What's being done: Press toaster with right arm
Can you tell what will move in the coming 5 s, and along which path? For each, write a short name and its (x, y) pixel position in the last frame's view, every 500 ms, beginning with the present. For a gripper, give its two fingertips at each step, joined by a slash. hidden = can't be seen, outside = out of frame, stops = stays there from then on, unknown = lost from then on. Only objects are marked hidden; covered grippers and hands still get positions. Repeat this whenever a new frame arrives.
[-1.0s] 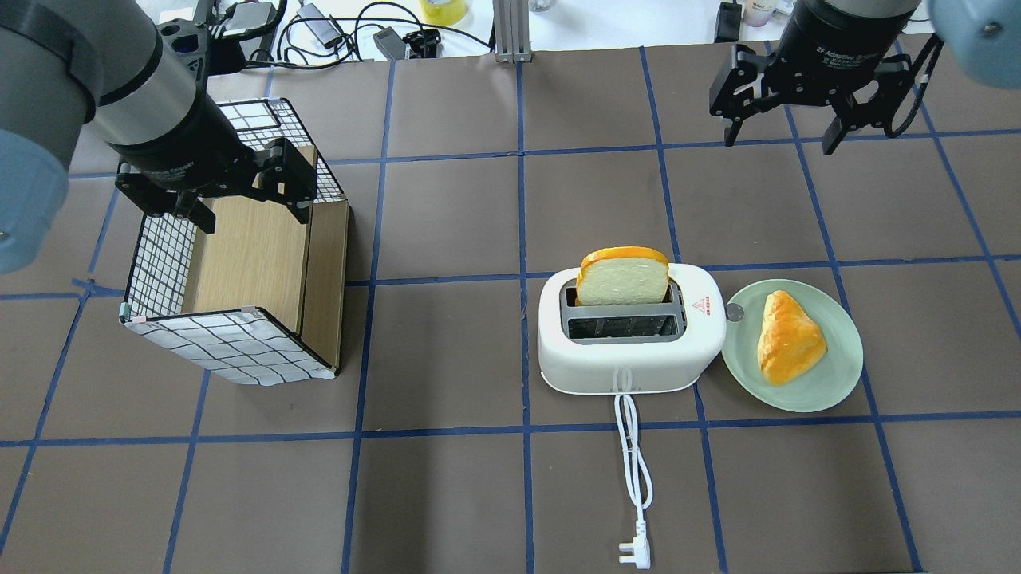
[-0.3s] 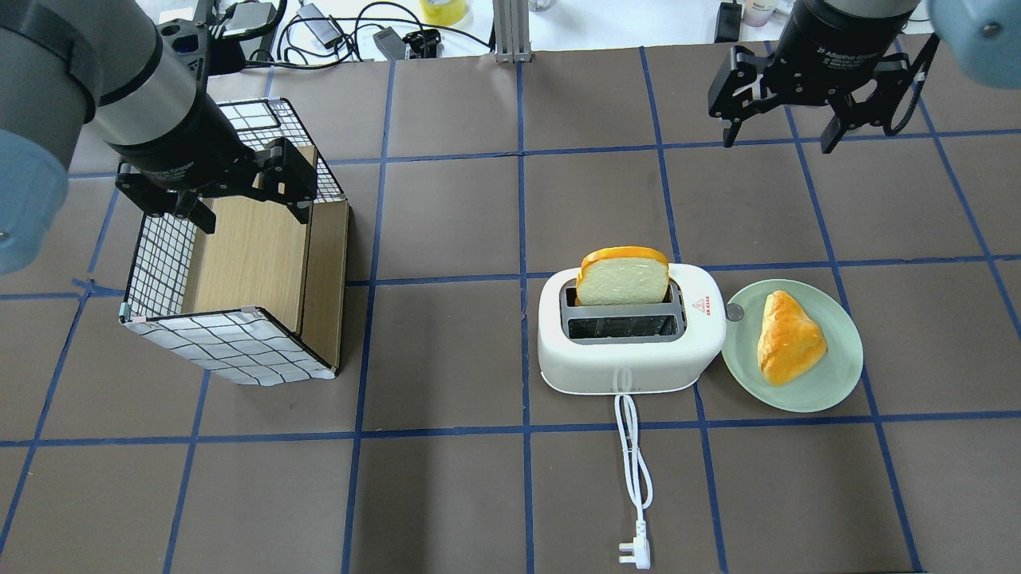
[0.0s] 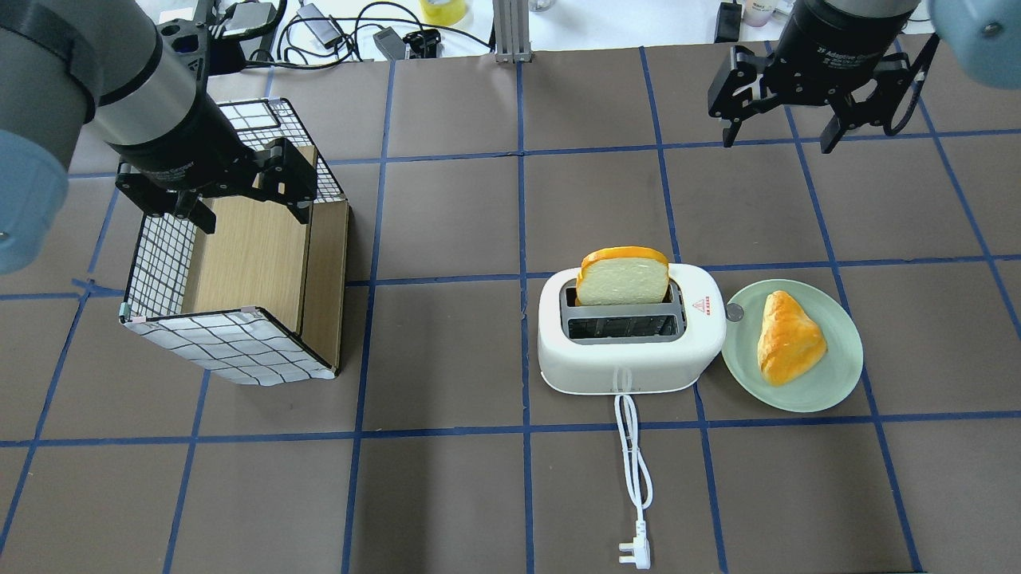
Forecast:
robot's right gripper: (732, 141)/(821, 147) (733, 142)/(817, 144) (752, 151)/(800, 153) (752, 173)/(752, 174) (764, 219)/(765, 219) (760, 274)/(760, 275) (758, 297)/(758, 297) (747, 314)/(747, 314) (740, 312)/(741, 312) stops

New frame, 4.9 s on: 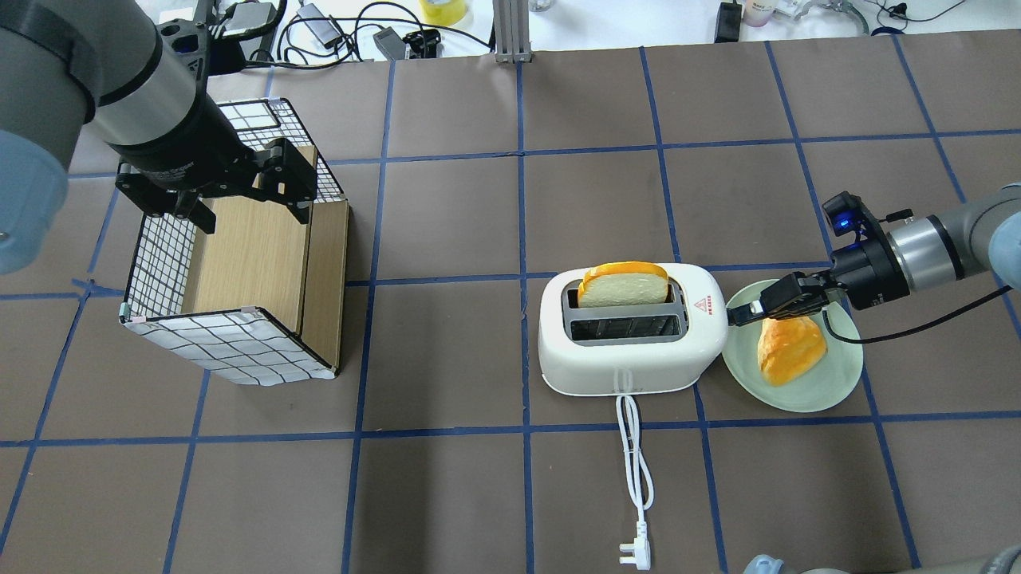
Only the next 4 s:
robot's right gripper: (736, 316)/(736, 316) (731, 321)/(731, 321) (729, 325)/(730, 325) (752, 299)/(752, 299) (793, 245)/(793, 245) (779, 206)/(779, 207) (773, 165)/(807, 171) (762, 146)/(836, 157) (768, 142)/(842, 152)

